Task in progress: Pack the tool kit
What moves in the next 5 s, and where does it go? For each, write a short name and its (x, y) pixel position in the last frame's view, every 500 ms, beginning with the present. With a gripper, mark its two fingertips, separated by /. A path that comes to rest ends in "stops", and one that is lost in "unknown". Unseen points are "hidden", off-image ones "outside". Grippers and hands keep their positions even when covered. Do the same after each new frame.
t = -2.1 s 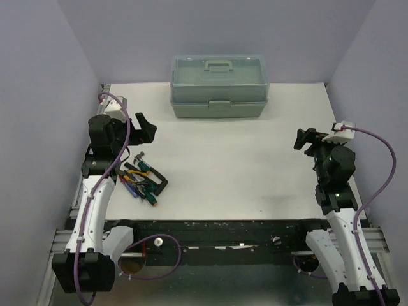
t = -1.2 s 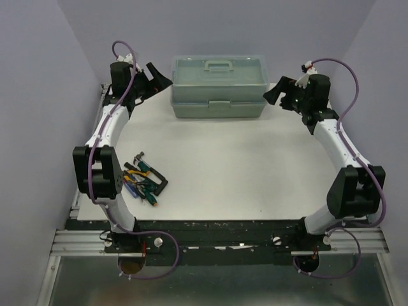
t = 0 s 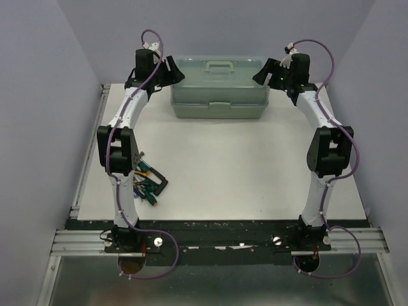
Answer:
green toolbox with clear lid: (220, 89) (228, 99) (235, 108) (238, 114) (241, 127) (239, 142) (237, 141) (235, 143) stops
robot's left gripper: (172, 79)/(184, 77) (181, 98)/(193, 96) (189, 115)/(202, 115) (189, 113)/(202, 112) (191, 127)/(206, 127) (184, 117)/(204, 124) (195, 94)/(211, 101) (200, 116)/(213, 122) (196, 124)/(212, 129) (205, 115)/(221, 121) (213, 123)/(227, 128)
robot's right gripper: (253, 79)/(266, 82) (263, 93)/(276, 95) (271, 103)/(286, 105) (272, 105)/(287, 108) (274, 110)/(292, 113) (280, 123)/(299, 130) (280, 140)/(296, 149) (269, 131)/(282, 138) (283, 124)/(294, 134) (271, 157)/(275, 166) (268, 151)/(270, 158)

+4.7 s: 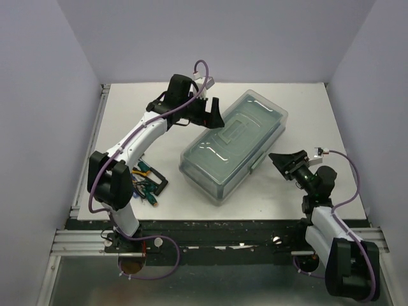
green toolbox with clear lid: (233, 146) (233, 146) (233, 145) (233, 144) (232, 142) (232, 142) (230, 140) (227, 137) (218, 131) (212, 123) (222, 114)
robot's left gripper: (209, 119)/(224, 124) (215, 124)/(228, 129) (217, 124)/(225, 128) (216, 123)/(225, 127) (216, 121)/(225, 125) (216, 120)/(225, 125) (214, 120)/(224, 124) (207, 117)/(217, 121) (193, 110)/(204, 113) (180, 138)/(180, 138) (166, 133)/(173, 133)
robot's right gripper: (271, 154)/(274, 161) (263, 154)/(264, 161) (259, 155)/(261, 162) (257, 155)/(259, 161) (255, 155)/(257, 160) (256, 154)/(258, 158) (261, 147)/(265, 150) (267, 133)/(278, 138) (263, 132)/(277, 139) (265, 128)/(278, 135) (265, 119)/(282, 123)

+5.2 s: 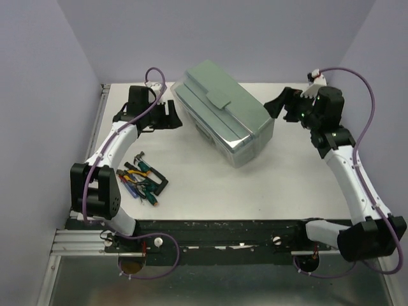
green toolbox with clear lid: (222, 113) (222, 113) (222, 119) (223, 124) stops
robot's left gripper: (168, 124)/(182, 124) (185, 117)/(197, 113) (191, 119)/(202, 114) (185, 103)/(199, 101) (189, 120)/(202, 117) (194, 119)/(202, 116) (194, 119)/(201, 117) (194, 119)/(201, 117) (194, 118)/(201, 116) (187, 117)/(200, 116) (189, 123)/(201, 119)
robot's right gripper: (266, 105)/(284, 107) (254, 97)/(268, 96) (241, 128)/(255, 125) (253, 121)/(271, 121) (228, 96)/(244, 99) (214, 99)/(230, 103) (210, 99)/(223, 106) (212, 95)/(222, 105) (215, 100)/(225, 110) (235, 107)/(253, 112) (239, 120)/(249, 124)

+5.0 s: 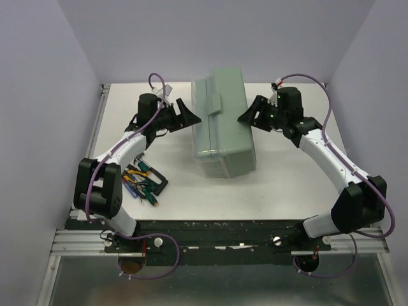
green toolbox with clear lid: (224, 124) (227, 124) (227, 121) (230, 118) (232, 125) (234, 128) stops
robot's left gripper: (189, 123)/(201, 119) (200, 121)/(208, 118) (207, 112)/(216, 111) (213, 107)/(224, 107) (231, 104)/(241, 106) (251, 101)/(264, 110) (226, 103)/(243, 111) (205, 113)/(222, 118) (209, 115)/(221, 117) (206, 113)/(215, 113) (206, 113)/(214, 113)
robot's right gripper: (239, 120)/(249, 124) (246, 121)/(253, 125) (250, 126)/(255, 130) (254, 126)/(259, 131) (261, 136)/(265, 142) (265, 165)/(275, 175) (267, 146)/(282, 155) (254, 136)/(267, 144) (245, 129)/(256, 138) (243, 122)/(253, 131) (264, 122)/(275, 133)

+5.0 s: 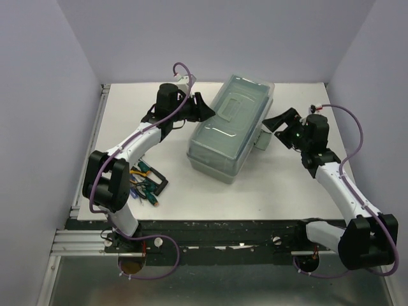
robot's left gripper: (206, 113)/(214, 113) (205, 112)/(213, 113) (202, 112)/(215, 115) (215, 110)/(233, 118) (224, 106)/(240, 115) (244, 118)/(259, 128) (251, 122)/(258, 128) (250, 121)/(259, 132) (248, 120)/(256, 132) (248, 118)/(254, 129) (247, 108)/(253, 119)
robot's right gripper: (264, 121)/(274, 132) (265, 137)/(273, 148) (261, 138)/(265, 144) (262, 139)/(263, 141) stops

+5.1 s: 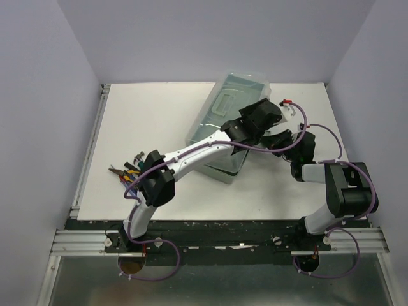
green toolbox with clear lid: (228, 128) (221, 122) (220, 117) (214, 119) (207, 120) (205, 120) (205, 120) (208, 117) (212, 113) (217, 108) (217, 108)
robot's left gripper: (246, 106)/(252, 117) (228, 83)/(237, 93) (204, 70)/(215, 79) (163, 67)/(180, 74) (150, 71)/(174, 77) (156, 101)/(177, 105) (134, 129)/(157, 130) (145, 127)/(166, 127) (159, 123)/(176, 122) (170, 120)/(186, 119) (160, 116)/(179, 115)
robot's right gripper: (261, 138)/(262, 139) (261, 138)/(262, 139) (261, 138)/(261, 139) (261, 138)/(262, 139) (260, 137)/(262, 140) (261, 134)/(269, 143) (266, 127)/(281, 134) (247, 143)/(263, 146) (246, 153)/(255, 154) (249, 151)/(257, 153) (252, 140)/(269, 142)

